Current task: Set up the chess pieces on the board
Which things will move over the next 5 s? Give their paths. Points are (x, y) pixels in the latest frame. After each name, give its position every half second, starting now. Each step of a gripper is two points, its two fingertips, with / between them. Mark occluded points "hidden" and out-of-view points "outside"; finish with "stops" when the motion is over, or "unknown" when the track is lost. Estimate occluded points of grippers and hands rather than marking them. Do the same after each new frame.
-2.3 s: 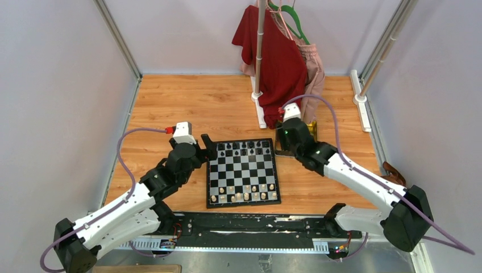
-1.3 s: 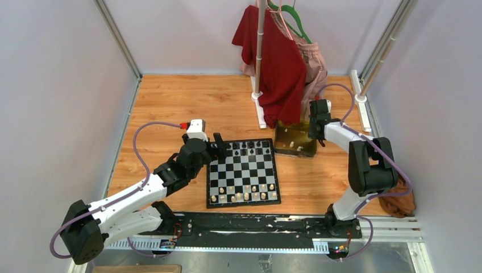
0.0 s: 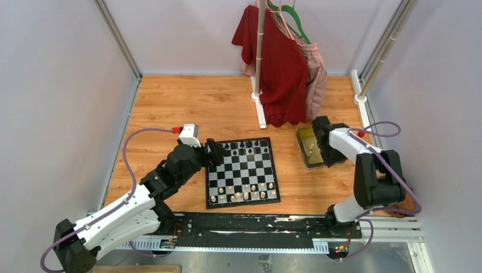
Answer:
gold metal tin: (319, 145) (326, 138) (322, 132) (323, 132) (323, 132) (321, 134) stops
white chess pawn: (309, 154) hidden hidden hidden hidden hidden hidden hidden hidden hidden (310, 131)
robot's right gripper: (333, 164)/(333, 164) (333, 156)/(333, 156) (330, 141)/(332, 152) (329, 136)/(336, 146) (311, 134)/(319, 136) (308, 132)/(314, 133) (306, 135)/(311, 136) (306, 136)/(308, 136) (310, 130)/(311, 130) (299, 134)/(301, 134) (271, 160)/(272, 159)

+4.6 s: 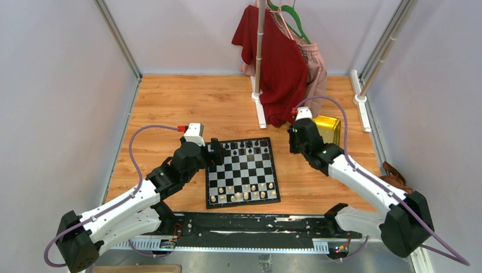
robot's left gripper: (204, 147)/(224, 148) (203, 149)/(223, 149) (198, 149)/(218, 149) (192, 151)/(213, 149) stops
robot's right gripper: (291, 141)/(293, 141) (263, 164)/(264, 163) (242, 175)/(243, 174) (236, 181)/(237, 180) (233, 183)/(234, 181) (235, 185)/(236, 184) (236, 186)/(237, 185) (237, 187)/(238, 185) (237, 188)/(240, 185) (236, 186)/(239, 182) (243, 168)/(246, 164)

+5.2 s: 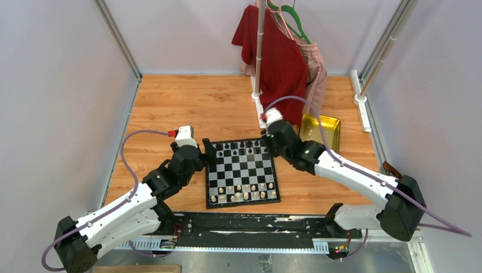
robot's left gripper: (195, 151)/(215, 148) (199, 151)/(220, 149) (200, 150)/(221, 149) (201, 149)/(221, 148) (201, 149)/(222, 148) (201, 148)/(221, 147) (193, 147)/(214, 145) (181, 153)/(202, 149) (162, 161)/(182, 152) (137, 168)/(152, 152) (130, 170)/(145, 153)
robot's right gripper: (267, 145)/(271, 143) (308, 134)/(313, 135) (310, 135)/(315, 135) (310, 130)/(314, 130) (310, 130)/(312, 131) (311, 128)/(313, 128) (304, 122)/(306, 122) (250, 151)/(251, 150) (219, 169)/(220, 168) (209, 178)/(210, 176) (208, 185)/(209, 183)

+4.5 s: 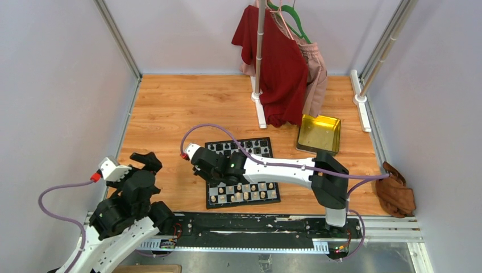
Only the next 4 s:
robot's left gripper: (136, 168)/(151, 152) (130, 170)/(145, 153) (129, 170)/(144, 153) (129, 170)/(144, 153) (129, 170)/(144, 153) (130, 170)/(146, 153) (147, 159)/(167, 145) (182, 138)/(204, 133) (189, 130)/(211, 129)
robot's right gripper: (208, 178)/(210, 177) (208, 185)/(209, 183) (211, 188)/(212, 186) (212, 190)/(213, 189) (211, 190)/(212, 188) (210, 190)/(214, 182) (224, 164)/(230, 157) (292, 129)/(303, 126) (308, 127)/(322, 127)

